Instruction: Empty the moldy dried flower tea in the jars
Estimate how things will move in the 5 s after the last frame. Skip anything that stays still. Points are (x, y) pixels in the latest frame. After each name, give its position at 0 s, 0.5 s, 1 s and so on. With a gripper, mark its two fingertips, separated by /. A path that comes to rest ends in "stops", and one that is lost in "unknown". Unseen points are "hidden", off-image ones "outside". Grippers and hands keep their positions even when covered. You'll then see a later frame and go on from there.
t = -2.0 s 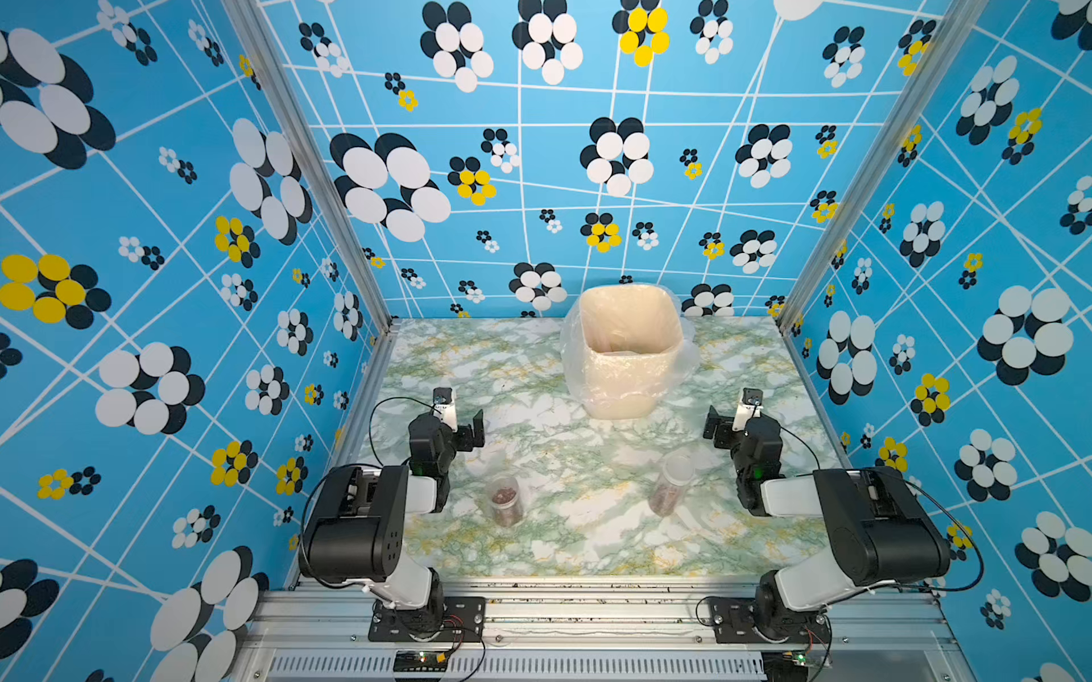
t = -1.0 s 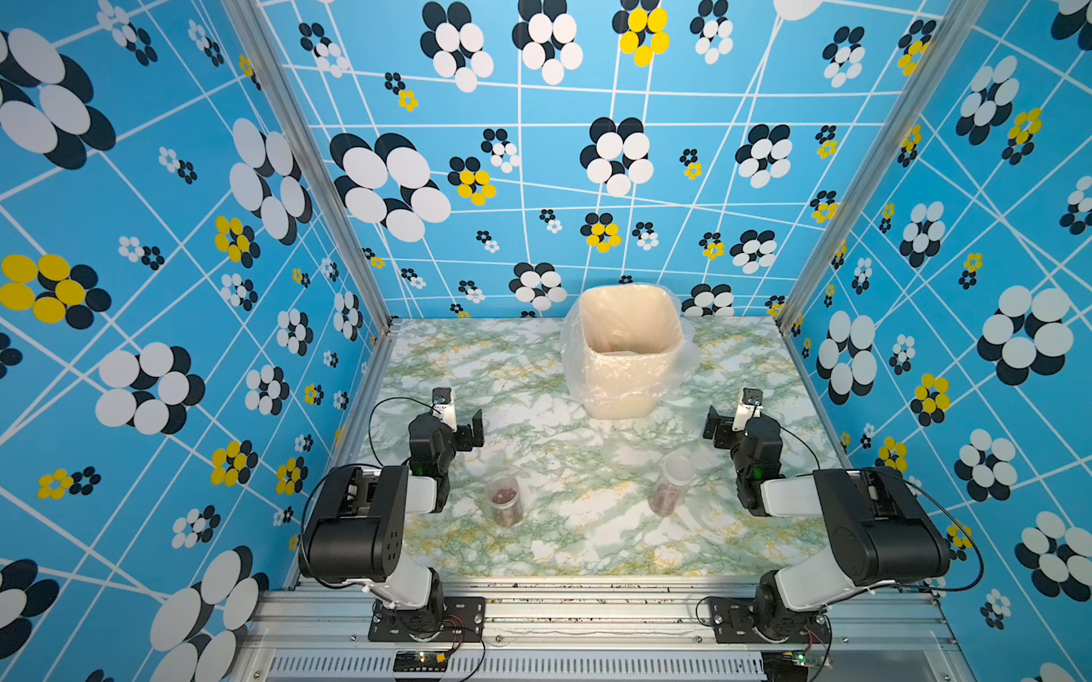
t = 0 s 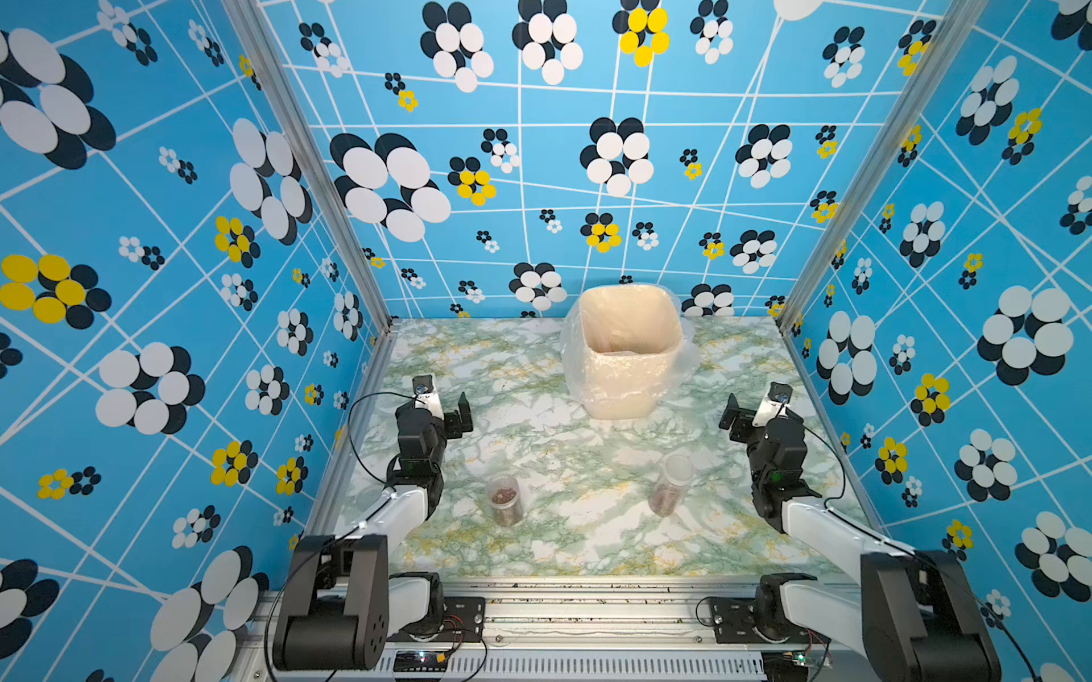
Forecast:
clear jar of dried flower tea: (671, 484) (671, 484) (671, 484) (671, 484) (671, 484) (667, 481) (648, 467) (616, 457) (607, 454) stops
translucent jar lid: (679, 464) (679, 464) (679, 464) (679, 464) (679, 464) (677, 462) (663, 450) (638, 441) (631, 437) stops
robot's left gripper: (418, 396)/(461, 393) (412, 366)/(459, 360) (516, 399)/(552, 412) (552, 427)/(583, 445) (556, 428)/(587, 446) (556, 428)/(587, 447) (576, 431)/(600, 470) (597, 442)/(614, 489) (597, 438)/(611, 476) (600, 447)/(608, 472) (594, 441)/(603, 465)
robot's right gripper: (732, 395)/(778, 405) (739, 374)/(786, 382) (682, 444)/(724, 441) (661, 473)/(701, 460) (661, 477)/(694, 464) (664, 476)/(688, 465) (647, 455)/(670, 445) (624, 446)/(644, 438) (621, 441)/(638, 434) (618, 442)/(636, 436) (624, 426)/(655, 422)

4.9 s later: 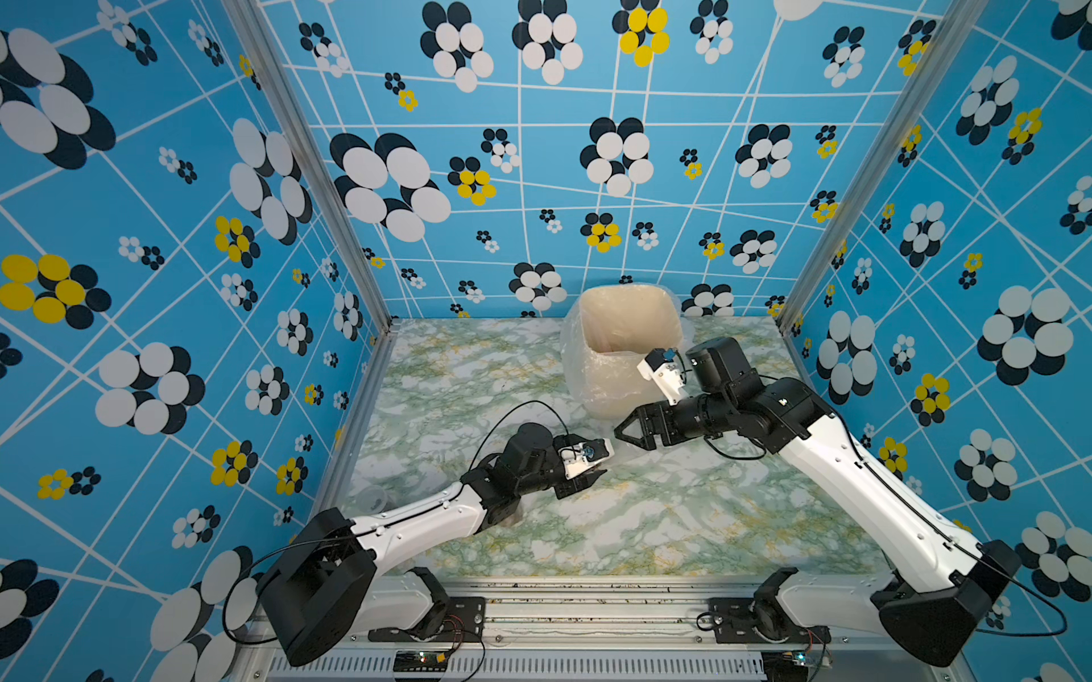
robot's left gripper: (597, 442)/(605, 467) (587, 436)/(597, 459) (586, 434)/(596, 457) (586, 437)/(596, 461) (602, 460)/(607, 483) (604, 465)/(608, 486) (596, 442)/(605, 466) (581, 432)/(592, 456) (582, 433)/(593, 457) (586, 445)/(595, 469) (601, 464)/(605, 486)
robot's right gripper: (616, 433)/(646, 426) (631, 429)/(662, 432) (623, 435)/(646, 439) (623, 438)/(640, 441) (630, 451)/(639, 433) (633, 453)/(636, 429) (631, 421)/(651, 401) (624, 422)/(649, 426) (619, 424)/(635, 428) (618, 433)/(631, 429) (627, 448)/(631, 427)

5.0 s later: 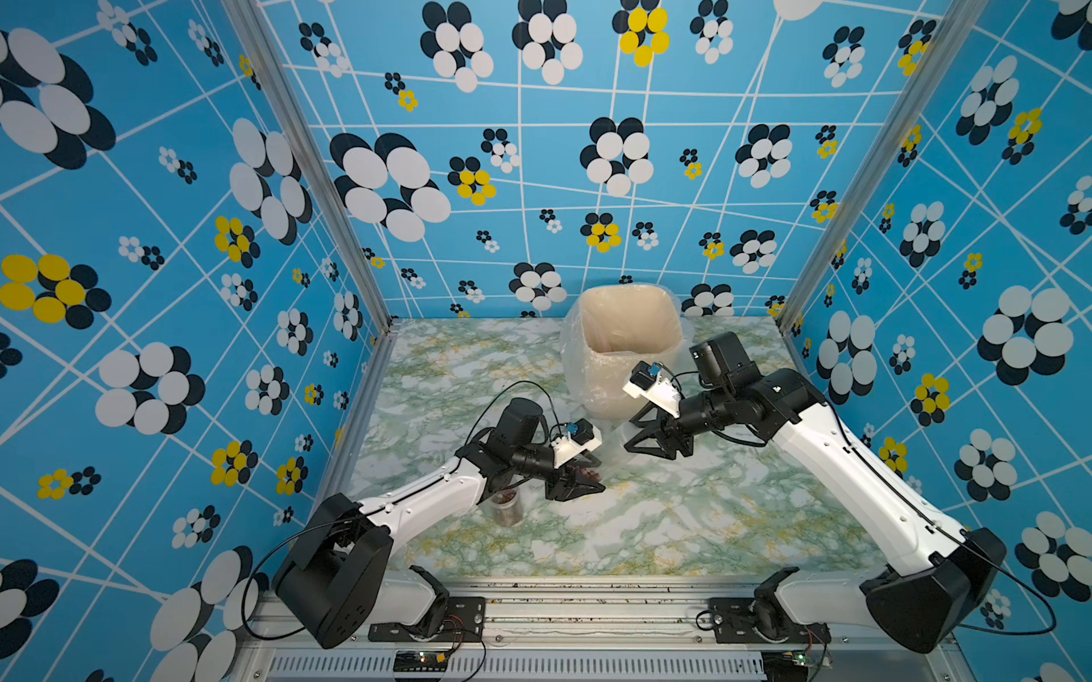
clear jar of dried flower tea: (602, 455) (597, 444) (592, 435) (591, 437) (590, 438) (591, 438) (592, 436) (592, 441) (600, 451) (599, 445) (591, 435)
translucent jar lid: (626, 436) (620, 426) (614, 418) (614, 421) (615, 423) (617, 422) (618, 421) (618, 426) (625, 434) (622, 426) (612, 414)
robot's left gripper: (601, 464)/(605, 486) (599, 451)/(604, 474) (578, 426)/(590, 449) (573, 422)/(584, 445) (574, 423)/(584, 446) (574, 421)/(585, 443) (574, 421)/(585, 443) (578, 430)/(588, 453) (592, 459)/(596, 482) (595, 454)/(600, 477) (579, 430)/(589, 452)
robot's right gripper: (627, 448)/(631, 426) (625, 444)/(634, 414) (628, 398)/(656, 393) (624, 408)/(654, 414) (624, 412)/(652, 418) (618, 419)/(641, 426) (616, 421)/(631, 427) (616, 430)/(630, 426) (624, 454)/(629, 428) (632, 444)/(636, 423) (624, 448)/(639, 415)

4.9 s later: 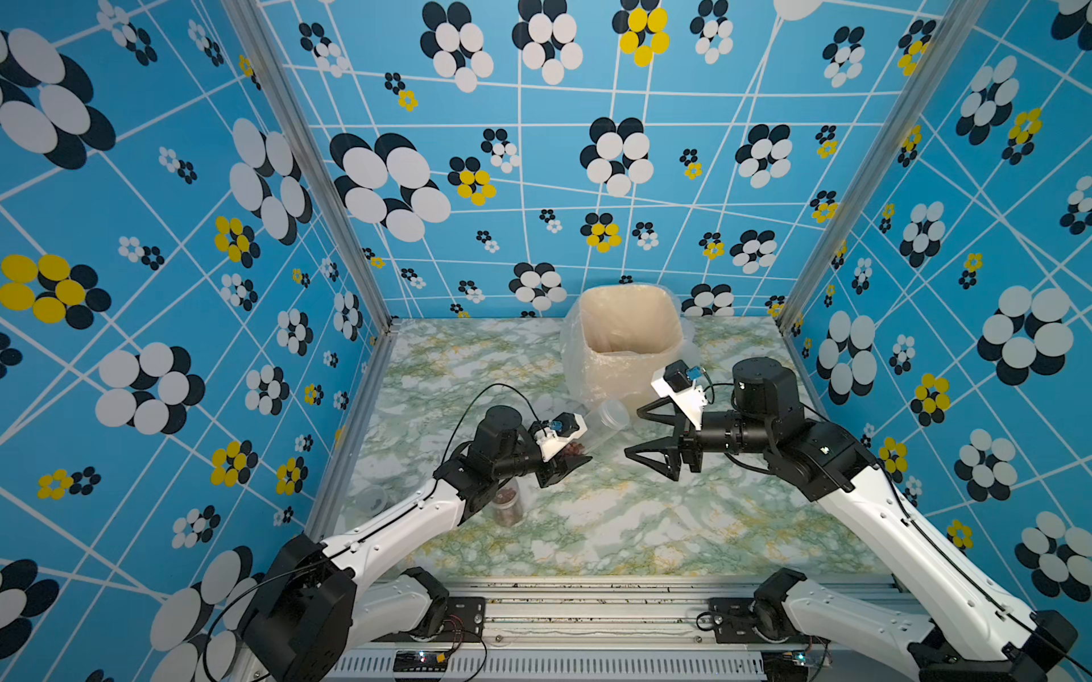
translucent jar lid: (613, 414) (607, 414) (606, 413) (608, 415) (614, 421) (627, 425) (649, 434) (663, 445) stops
robot's right gripper: (626, 452)/(638, 415) (607, 414)/(635, 413) (603, 410)/(626, 413) (604, 412)/(621, 414) (612, 432)/(623, 417) (623, 425)/(635, 405) (641, 441)/(662, 431) (665, 444)/(689, 446) (660, 443)/(681, 450) (657, 436)/(679, 446) (652, 430)/(680, 445)

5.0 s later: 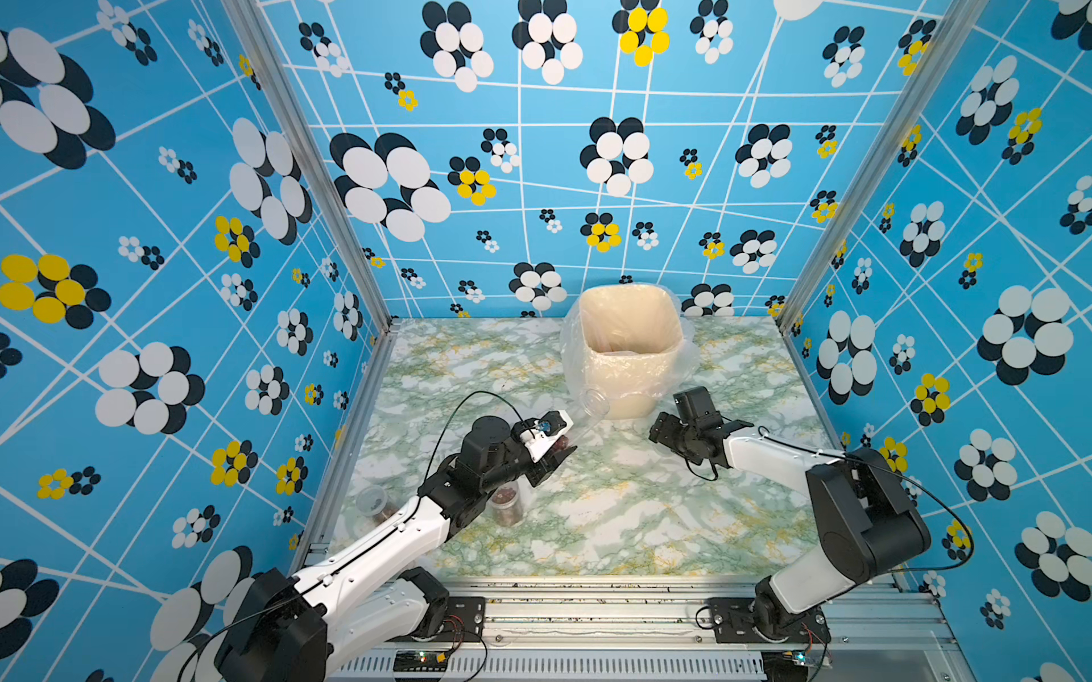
clear jar of dried flower tea: (575, 430) (573, 386) (572, 348) (575, 337) (578, 334) (582, 331) (586, 327) (589, 323) stops
robot's left gripper: (561, 423)/(575, 445) (554, 384)/(570, 405) (543, 348)/(556, 370) (531, 323)/(540, 347) (529, 314)/(531, 338) (541, 302)/(538, 326) (546, 291)/(541, 314) (555, 279)/(546, 300) (562, 278)/(551, 297) (565, 276)/(553, 294) (568, 273)/(555, 288)
robot's right gripper: (652, 430)/(680, 445) (675, 423)/(711, 440) (677, 415)/(716, 426) (672, 418)/(709, 428) (656, 429)/(690, 432) (652, 432)/(684, 430) (652, 432)/(684, 430) (652, 432)/(684, 430) (650, 432)/(682, 431) (647, 423)/(675, 424) (644, 408)/(662, 414)

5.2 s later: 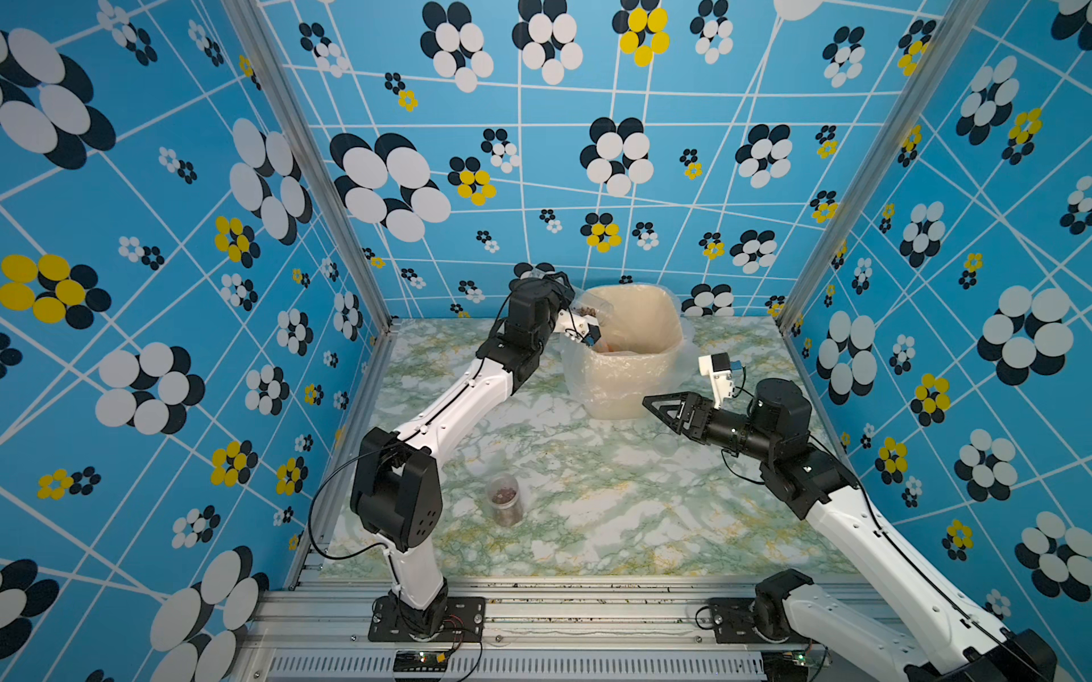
clear jar of dried flower tea: (587, 317) (582, 326) (584, 331) (584, 331) (584, 331) (580, 329) (575, 327) (570, 319) (564, 312) stops
robot's left gripper: (561, 272)/(550, 289) (554, 293)/(550, 315) (555, 304)/(554, 327) (556, 304)/(555, 328) (559, 307)/(559, 331) (559, 307)/(560, 331) (559, 310)/(562, 334) (544, 294)/(556, 331) (517, 285)/(551, 320) (495, 300)/(529, 292) (526, 315)/(536, 286)
robot's right gripper: (644, 401)/(659, 410) (641, 357)/(651, 371) (623, 321)/(632, 335) (612, 320)/(617, 331) (605, 313)/(608, 322) (603, 312)/(603, 315) (602, 311)/(602, 314) (608, 309)/(607, 311) stops

